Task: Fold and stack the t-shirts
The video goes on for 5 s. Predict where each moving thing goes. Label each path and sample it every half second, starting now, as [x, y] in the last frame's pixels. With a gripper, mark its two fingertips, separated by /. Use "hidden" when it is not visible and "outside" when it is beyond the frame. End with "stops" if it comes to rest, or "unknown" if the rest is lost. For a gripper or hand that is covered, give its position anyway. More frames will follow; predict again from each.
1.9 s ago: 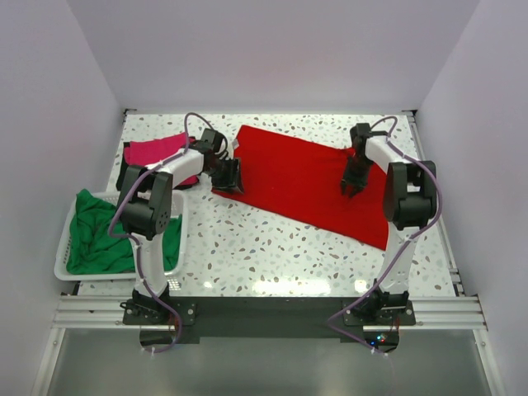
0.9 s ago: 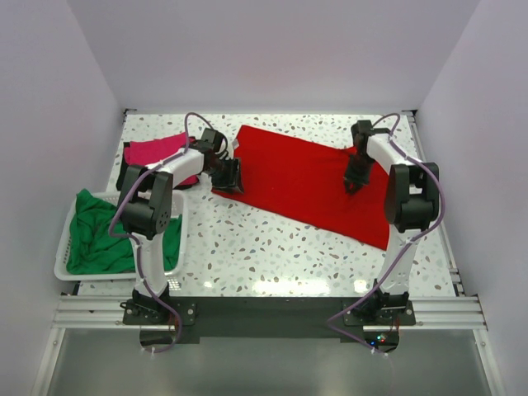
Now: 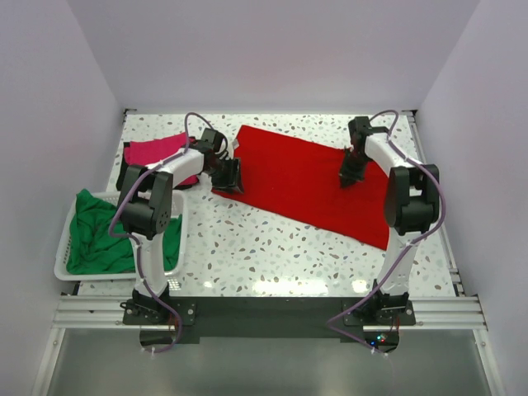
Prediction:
red t-shirt: [314, 185] [314, 185] [314, 185] [314, 187] [310, 201] [307, 215] stops
robot's left gripper: [233, 193]/[243, 192] [232, 192]/[242, 191] [237, 173]/[248, 172] [236, 184]/[246, 183] [229, 202]/[239, 201] [223, 213]/[235, 212] [229, 166]/[240, 165] [224, 159]/[235, 157] [223, 162]/[234, 159] [221, 161]/[233, 159] [218, 157]/[228, 155]
robot's right gripper: [342, 187]/[342, 187] [332, 183]/[344, 188] [347, 183]/[366, 193] [349, 211]/[368, 221] [351, 230]/[371, 241] [356, 230]/[376, 242] [366, 167]/[378, 175] [368, 157]/[379, 163] [368, 156]/[376, 161] [373, 158]/[373, 158] [375, 162]/[375, 162]

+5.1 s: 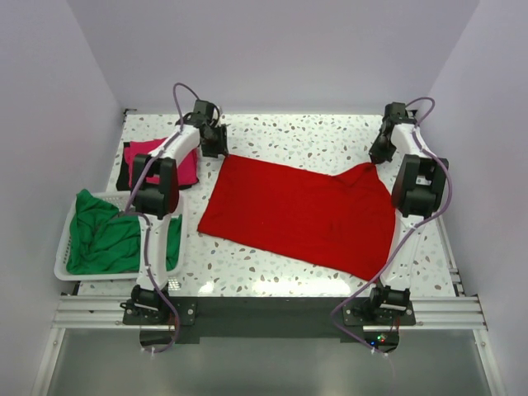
red t-shirt: [306, 215] [306, 215] [306, 215] [306, 215] [307, 213] [310, 203] [311, 205] [307, 216] stops
robot's left gripper: [219, 156]/[228, 155] [221, 154]/[229, 153] [228, 154]/[234, 154] [231, 155]/[231, 155] [234, 151]/[234, 151] [242, 134]/[242, 134] [234, 143]/[234, 143] [222, 152]/[222, 152] [217, 164]/[218, 164] [210, 165]/[220, 166] [235, 178]/[244, 177]
robot's right gripper: [374, 163]/[374, 163] [373, 168]/[373, 168] [372, 169]/[372, 169] [372, 170]/[372, 170] [380, 151]/[380, 151] [390, 141]/[390, 141] [393, 165]/[393, 165] [385, 210]/[385, 210] [382, 228]/[382, 228] [375, 236]/[386, 243] [373, 225]/[381, 230]

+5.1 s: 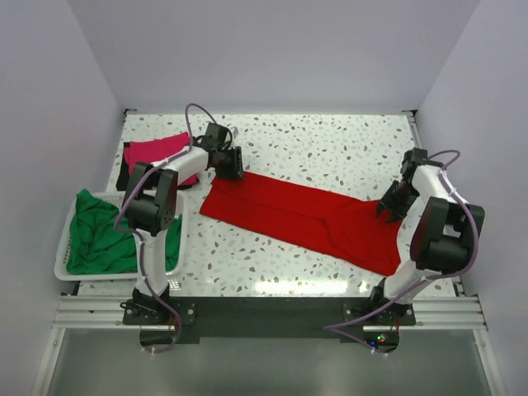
red t-shirt: [305, 218] [307, 217] [308, 216] [312, 213] [317, 210] stops
robot's left gripper: [236, 178]/[244, 177] [235, 178]/[243, 177] [234, 178]/[242, 177] [238, 175]/[247, 174] [242, 154]/[252, 153] [240, 175]/[250, 173] [241, 180]/[250, 178] stops
robot's right gripper: [378, 217]/[385, 222] [389, 203]/[397, 209] [392, 206]/[396, 209] [401, 201]/[404, 203] [393, 178]/[403, 184] [341, 216]/[352, 219] [342, 225]/[351, 226] [353, 222]/[358, 222] [338, 212]/[350, 213] [325, 226]/[336, 225] [343, 223]/[353, 224]

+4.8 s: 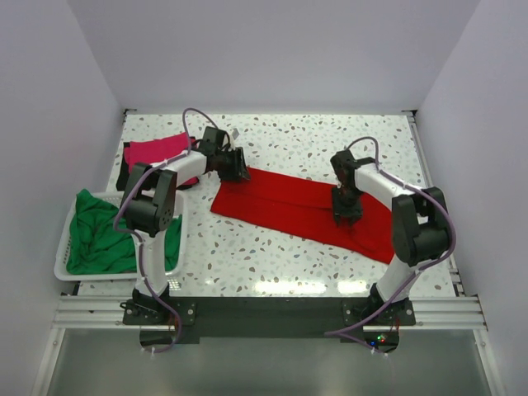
red t-shirt: [317, 210] [317, 210] [317, 210] [317, 211] [317, 211] [316, 211] [315, 206] [314, 189] [310, 185] [305, 184] [303, 187]
robot's left gripper: [240, 180]/[250, 178] [240, 180]/[249, 178] [240, 180]/[249, 178] [240, 180]/[249, 178] [239, 178]/[249, 176] [240, 182]/[249, 180] [229, 187]/[239, 186] [218, 205]/[229, 204] [240, 180]/[251, 183] [241, 202]/[251, 204] [243, 217]/[252, 217]
robot's right gripper: [339, 225]/[349, 225] [345, 225]/[351, 225] [346, 226]/[347, 226] [332, 230]/[337, 230] [335, 215]/[352, 220] [355, 216]/[373, 223] [362, 207]/[380, 213] [355, 169]/[372, 174] [348, 155]/[366, 161] [346, 164]/[365, 170] [341, 174]/[358, 180]

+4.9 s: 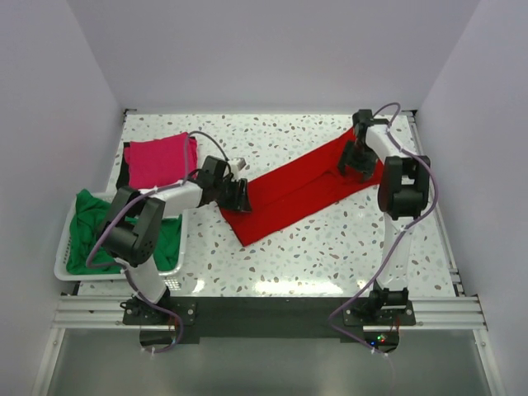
robot's left gripper: [241, 210]/[251, 211] [267, 242]/[278, 243] [290, 260]/[301, 263] [276, 249]/[289, 253] [248, 264]/[262, 268] [250, 263]/[262, 265] [251, 265]/[263, 266] [253, 267]/[261, 267] [256, 264]/[263, 265] [257, 266]/[265, 266] [263, 268]/[263, 268]
robot's right gripper: [342, 176]/[360, 182] [332, 164]/[350, 168] [313, 160]/[331, 161] [313, 160]/[334, 162] [327, 254]/[343, 258] [326, 264]/[339, 268] [325, 272]/[333, 274] [326, 276]/[328, 277] stops

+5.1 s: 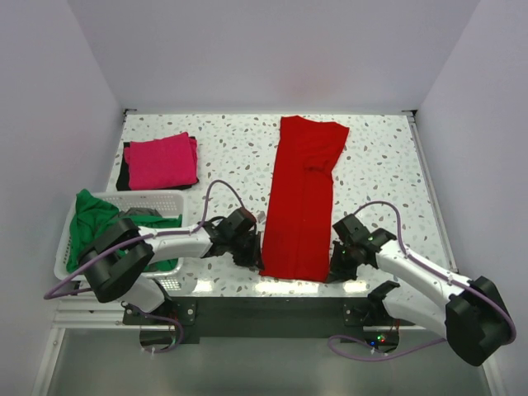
red t-shirt: [303, 196] [303, 195] [304, 193] [305, 185] [306, 179] [307, 173] [307, 169] [307, 169] [307, 169] [306, 170] [304, 176]
robot's left gripper: [263, 268]/[263, 268] [256, 270]/[256, 270] [264, 250]/[264, 250] [272, 226]/[272, 226] [278, 192]/[278, 192] [280, 173]/[280, 173] [271, 168]/[279, 165] [268, 181]/[276, 179] [287, 205]/[295, 204] [284, 210]/[291, 210] [281, 217]/[289, 218]
robot's right gripper: [326, 281]/[326, 281] [321, 289]/[321, 289] [320, 263]/[320, 263] [325, 239]/[325, 239] [331, 208]/[331, 208] [338, 189]/[338, 189] [329, 171]/[342, 176] [310, 175]/[323, 179] [300, 187]/[313, 190] [298, 178]/[311, 181] [308, 144]/[321, 148]

